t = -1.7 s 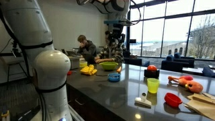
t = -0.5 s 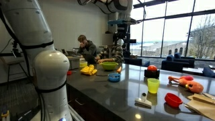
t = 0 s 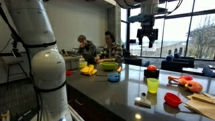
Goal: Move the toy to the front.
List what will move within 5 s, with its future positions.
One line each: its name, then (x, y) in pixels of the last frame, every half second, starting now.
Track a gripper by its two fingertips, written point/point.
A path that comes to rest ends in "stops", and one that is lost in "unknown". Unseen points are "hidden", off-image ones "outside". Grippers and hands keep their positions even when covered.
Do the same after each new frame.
gripper: (150, 48)/(140, 45) (134, 60)/(127, 56) (137, 56)/(131, 53) (143, 53)/(136, 50) (155, 48)/(148, 44) (162, 55)/(158, 51) (169, 60)/(169, 56) (165, 67)/(167, 63) (168, 65)/(169, 60) (177, 64)/(179, 58) (184, 73)/(189, 67)

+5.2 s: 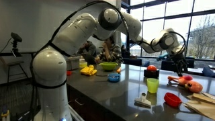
pink plush bird toy: (187, 83) (187, 83) (187, 83) (187, 83) (187, 83) (188, 83) (188, 84) (191, 78) (187, 67) (174, 54) (163, 47)
gripper: (182, 76)/(186, 70) (177, 73)/(183, 69) (181, 74)/(188, 70) (178, 80)/(184, 76) (178, 80)/(183, 75) (182, 82)/(186, 76) (184, 82)/(187, 78) (187, 78)/(189, 76) (188, 63)/(189, 61) (172, 50)/(175, 48) (163, 44)/(165, 42)

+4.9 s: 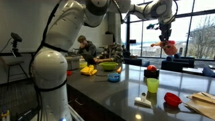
pink plush bird toy: (167, 47) (152, 48) (128, 54) (118, 56) (129, 59) (144, 63) (142, 61) (140, 67) (138, 77) (135, 83) (135, 83)
gripper: (165, 44)/(167, 43) (151, 46)/(153, 44) (128, 52)/(129, 50) (118, 54)/(118, 52) (129, 57)/(127, 55) (147, 62)/(144, 60) (142, 58)/(138, 57) (142, 58)/(137, 56) (143, 61)/(142, 59) (141, 57)/(141, 57) (137, 55)/(137, 55)

